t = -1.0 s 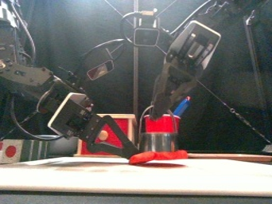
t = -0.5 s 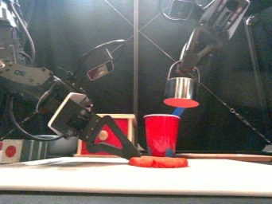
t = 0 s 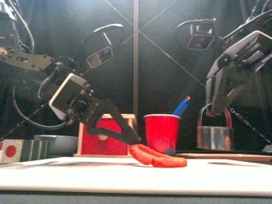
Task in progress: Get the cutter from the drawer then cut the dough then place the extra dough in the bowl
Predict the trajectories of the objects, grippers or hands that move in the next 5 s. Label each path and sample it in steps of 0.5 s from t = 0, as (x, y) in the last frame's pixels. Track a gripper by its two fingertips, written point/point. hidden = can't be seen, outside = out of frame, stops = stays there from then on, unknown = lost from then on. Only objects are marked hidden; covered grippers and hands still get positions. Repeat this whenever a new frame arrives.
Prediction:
metal dough cutter: (215, 129) (219, 139) (221, 143) stops
red dough ring: (157, 157) (157, 160) (157, 161) (157, 161) (158, 161) (158, 140) (140, 87) (107, 96) (74, 106) hidden hidden
left gripper: (138, 144)/(140, 141) (139, 146)/(142, 146) (143, 153)/(146, 152) (148, 160)/(150, 156) (149, 159)/(150, 157) (152, 125)/(155, 122) (137, 76)/(139, 74) (105, 84)/(108, 82) (73, 95)/(76, 93) (63, 104)/(68, 100) (60, 111)/(68, 106)
right gripper: (209, 114)/(214, 115) (200, 118)/(210, 115) (193, 117)/(205, 112) (192, 116)/(203, 111) (192, 117)/(203, 111) (190, 115)/(194, 116) (187, 115)/(191, 116) (181, 113)/(185, 114) (175, 112)/(180, 112) stops

